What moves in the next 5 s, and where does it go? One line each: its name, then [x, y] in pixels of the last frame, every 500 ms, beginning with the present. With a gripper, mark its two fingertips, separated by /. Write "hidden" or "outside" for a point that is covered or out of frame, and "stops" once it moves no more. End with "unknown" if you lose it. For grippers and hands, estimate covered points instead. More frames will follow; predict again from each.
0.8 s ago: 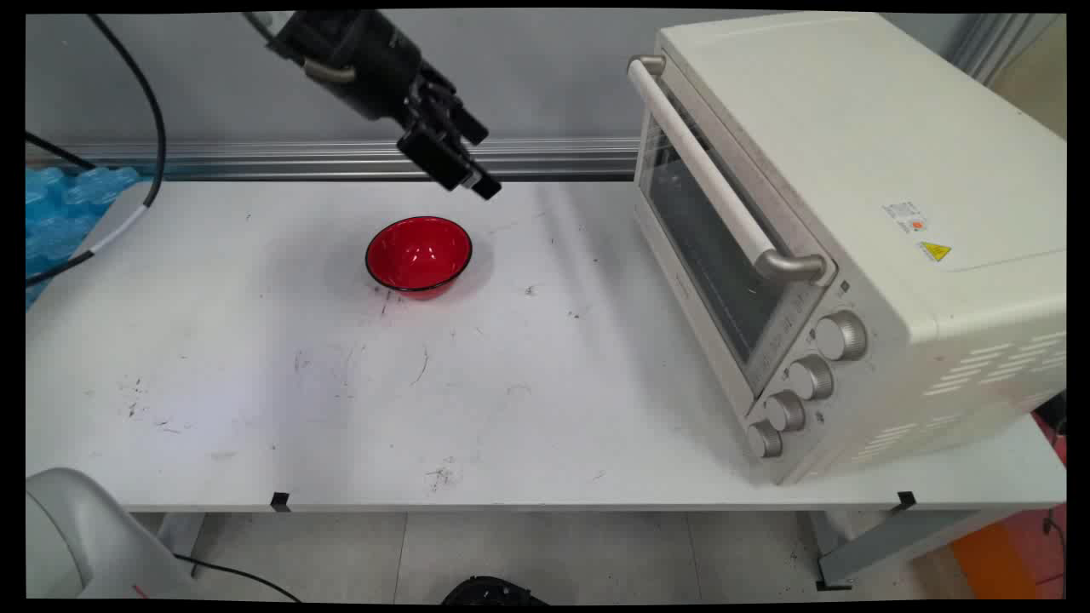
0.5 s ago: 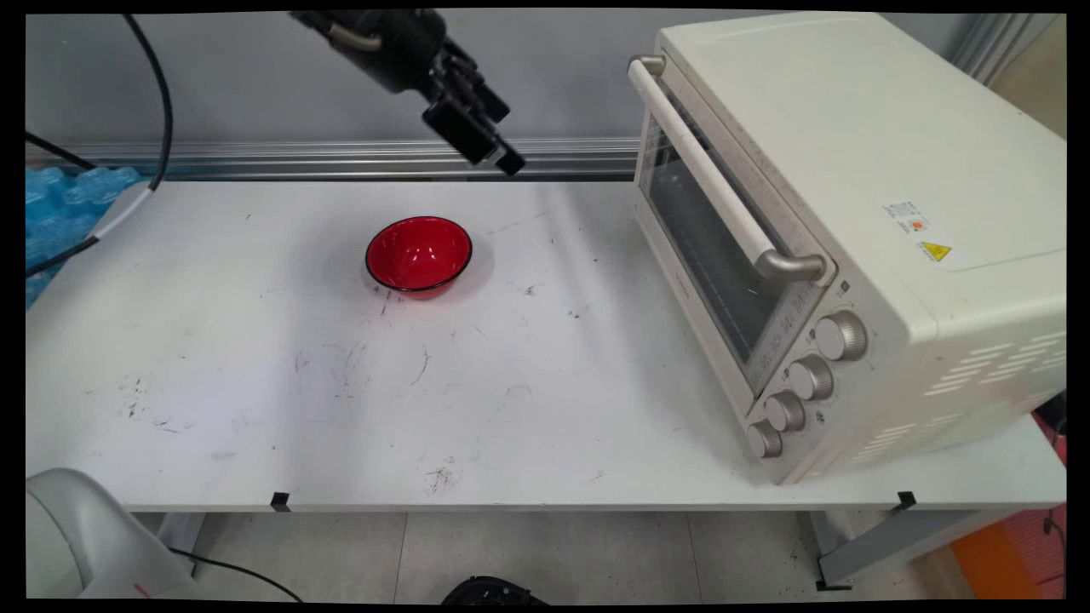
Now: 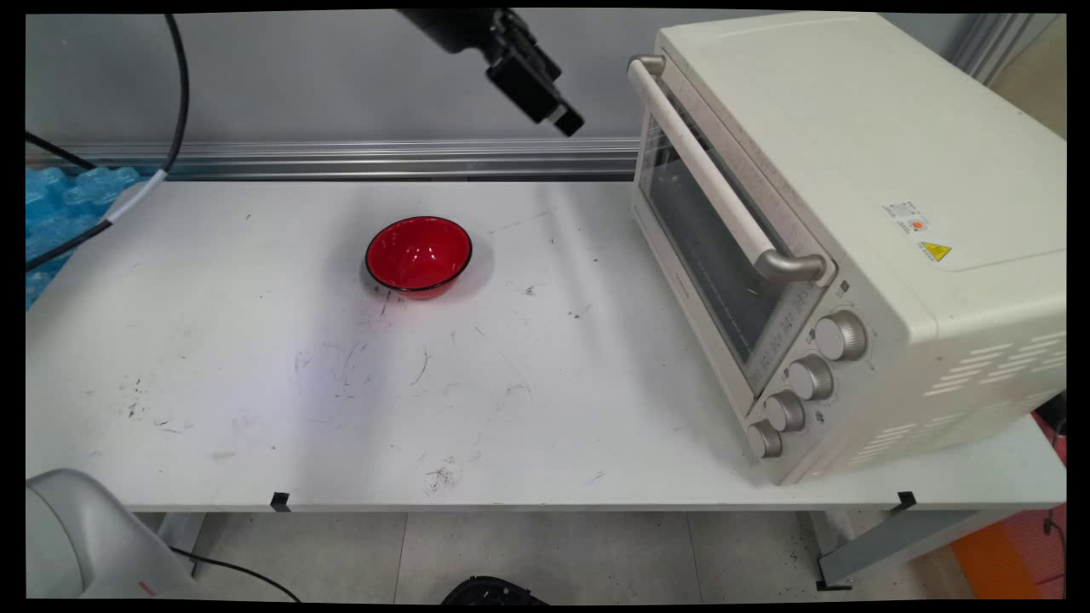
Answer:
oven door with handle: [714, 228] [714, 228] [714, 228] [714, 228] [714, 228] [714, 228] [714, 228] [708, 229] [694, 232] [681, 238] [669, 245]
black robot gripper: [567, 131]/[577, 123] [623, 111]/[632, 103] [670, 98]/[678, 90] [676, 97]/[684, 89] [685, 107]/[692, 97] [691, 119]/[697, 109] [696, 130]/[701, 120] [686, 140]/[691, 130] [660, 154]/[665, 144] [638, 171]/[643, 161] [623, 189]/[628, 178]

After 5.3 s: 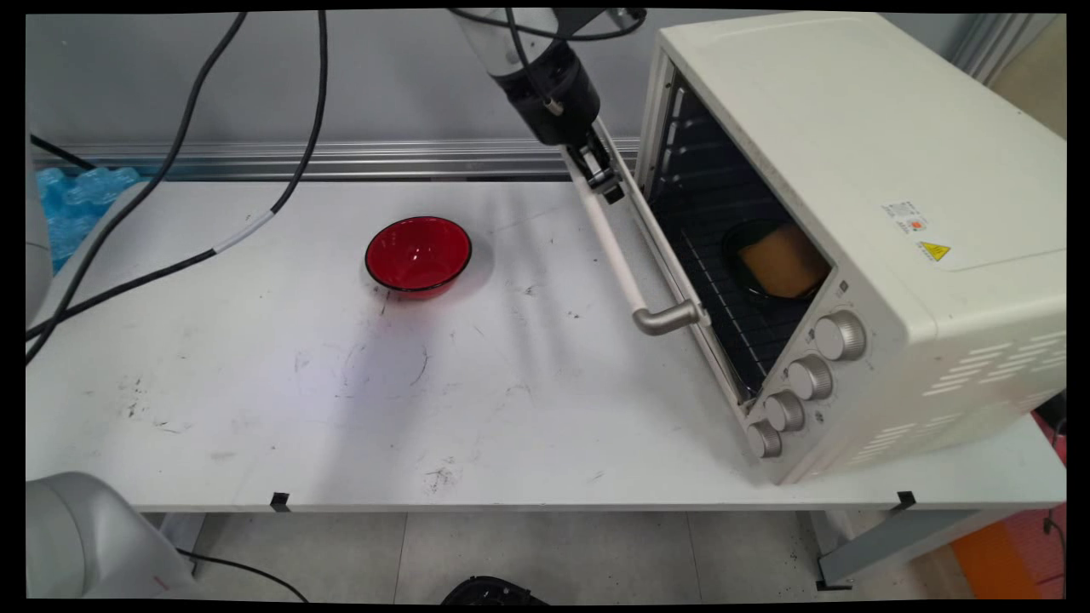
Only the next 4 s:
oven door with handle: [663, 249] [650, 258] [640, 264] [631, 272] [625, 277] [619, 281] [614, 285] stops
black robot gripper: [615, 201]/[620, 189] [598, 221]/[604, 209] [582, 235]/[588, 223] [565, 253]/[572, 242] [552, 260]/[559, 250] [539, 267]/[547, 257] [524, 273]/[536, 263] [504, 272]/[530, 263] [489, 267]/[526, 262]

